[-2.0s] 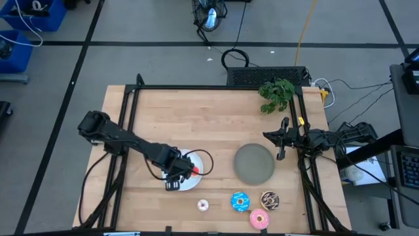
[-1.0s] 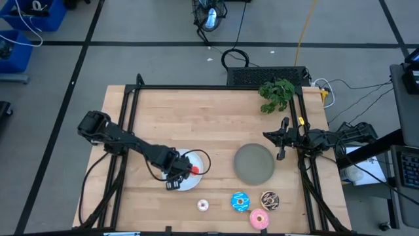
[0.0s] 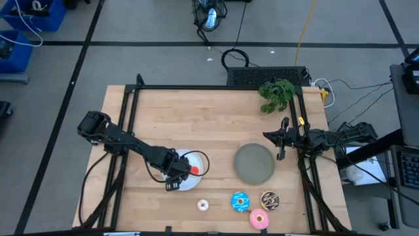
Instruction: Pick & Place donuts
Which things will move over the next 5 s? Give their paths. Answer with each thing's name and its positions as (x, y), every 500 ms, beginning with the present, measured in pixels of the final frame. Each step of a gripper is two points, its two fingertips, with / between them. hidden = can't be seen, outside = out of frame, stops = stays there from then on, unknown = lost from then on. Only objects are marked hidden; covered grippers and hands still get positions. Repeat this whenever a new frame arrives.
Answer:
robot's left gripper: (175, 168)/(176, 178) (179, 165)/(179, 179) (185, 174)/(185, 180) (194, 191)/(194, 192) (206, 200)/(205, 201) (207, 200)/(205, 204) (211, 197)/(204, 211) (208, 198)/(201, 212) (209, 200)/(202, 214) (207, 202)/(203, 211) (206, 200)/(203, 207)

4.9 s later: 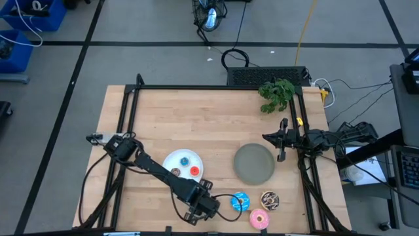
robot's left gripper: (205, 202)/(202, 208) (209, 192)/(207, 199) (201, 179)/(199, 186) (186, 173)/(186, 179) (189, 175)/(189, 181) (189, 173)/(189, 180) (187, 172)/(187, 182) (188, 170)/(188, 183) (190, 167)/(190, 172) (183, 151)/(183, 151) (173, 147)/(173, 147)

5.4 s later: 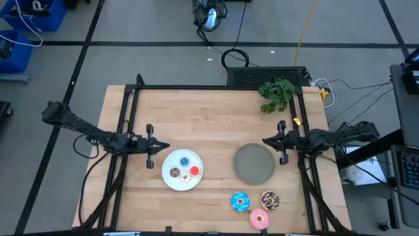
large chocolate striped donut: (270, 201) (270, 201) (270, 201) (270, 201) (270, 201) (270, 201) (270, 201) (270, 201) (268, 192) (267, 183) (262, 171)
robot's right gripper: (265, 138)/(265, 138) (262, 143)/(262, 143) (263, 171)/(263, 171) (269, 197)/(269, 197) (267, 202)/(268, 193) (269, 200)/(271, 189) (271, 201)/(273, 191) (272, 196)/(272, 195) (274, 196)/(274, 196) (271, 183)/(271, 182) (263, 168)/(264, 167)

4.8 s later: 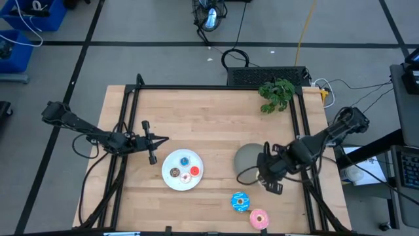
large chocolate striped donut: (266, 178) (257, 163) (250, 154) (253, 155) stops
robot's right gripper: (267, 174)/(267, 173) (259, 157)/(259, 156) (248, 151)/(248, 151) (255, 152)/(255, 151) (253, 153)/(254, 151) (252, 152)/(255, 144) (243, 161)/(244, 156) (248, 188)/(248, 188) (248, 205)/(248, 205) (252, 215)/(252, 215) (259, 218)/(259, 216)

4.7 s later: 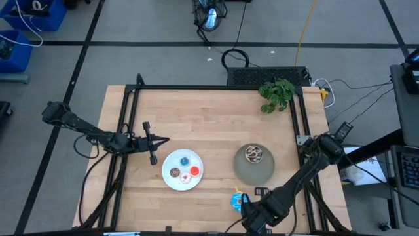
large pink donut: hidden hidden hidden hidden hidden (264, 191) hidden hidden (264, 167) stops
robot's right gripper: (258, 216)/(258, 216) (258, 222)/(258, 215) (259, 221)/(258, 208) (259, 217)/(258, 207) (258, 211)/(258, 211) (263, 187)/(263, 186) (263, 171)/(263, 171) (264, 163)/(264, 162) (265, 163)/(265, 163) (264, 163)/(264, 163) (264, 168)/(264, 168)

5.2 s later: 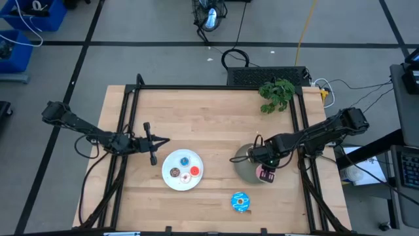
robot's right gripper: (265, 169)/(265, 169) (264, 166)/(264, 165) (263, 168)/(265, 161) (264, 166)/(266, 158) (252, 169)/(252, 166) (254, 172)/(254, 172) (245, 185)/(245, 185) (236, 201)/(235, 194) (236, 204)/(234, 191) (238, 201)/(236, 190) (236, 199)/(235, 192)

